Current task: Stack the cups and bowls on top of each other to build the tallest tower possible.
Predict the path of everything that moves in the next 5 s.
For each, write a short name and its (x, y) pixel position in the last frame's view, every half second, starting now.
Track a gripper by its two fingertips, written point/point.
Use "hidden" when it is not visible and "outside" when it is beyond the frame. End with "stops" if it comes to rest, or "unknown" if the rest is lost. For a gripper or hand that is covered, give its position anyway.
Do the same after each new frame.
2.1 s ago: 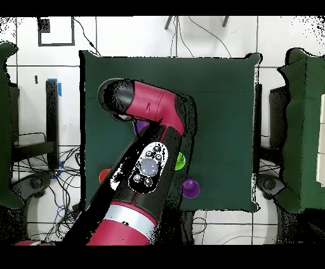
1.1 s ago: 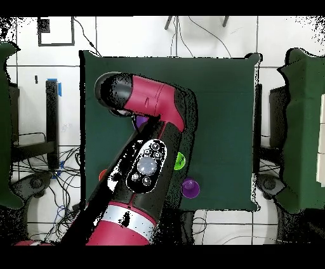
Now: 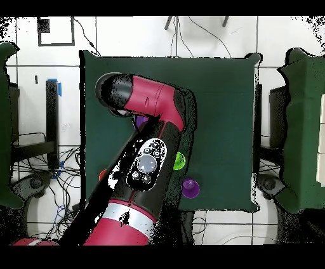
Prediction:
gripper: (147, 105)/(147, 105) (147, 104)/(147, 104) (146, 104)/(146, 104) (145, 103)/(145, 103) (144, 103)/(144, 103) (141, 99)/(148, 107) (141, 99)/(148, 107) (141, 96)/(149, 105) (138, 87)/(146, 96) (137, 79)/(145, 89) (137, 78)/(146, 88)

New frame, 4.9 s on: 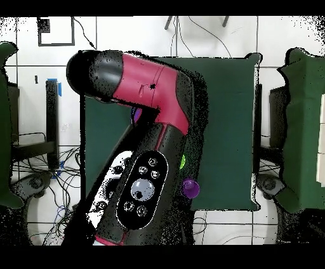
gripper: (137, 78)/(146, 88) (136, 78)/(145, 88) (130, 77)/(139, 87) (117, 81)/(127, 91) (109, 91)/(117, 101) (112, 91)/(120, 101) (115, 92)/(123, 102) (118, 92)/(125, 102) (120, 94)/(126, 104) (119, 101)/(125, 111) (115, 107)/(120, 117)

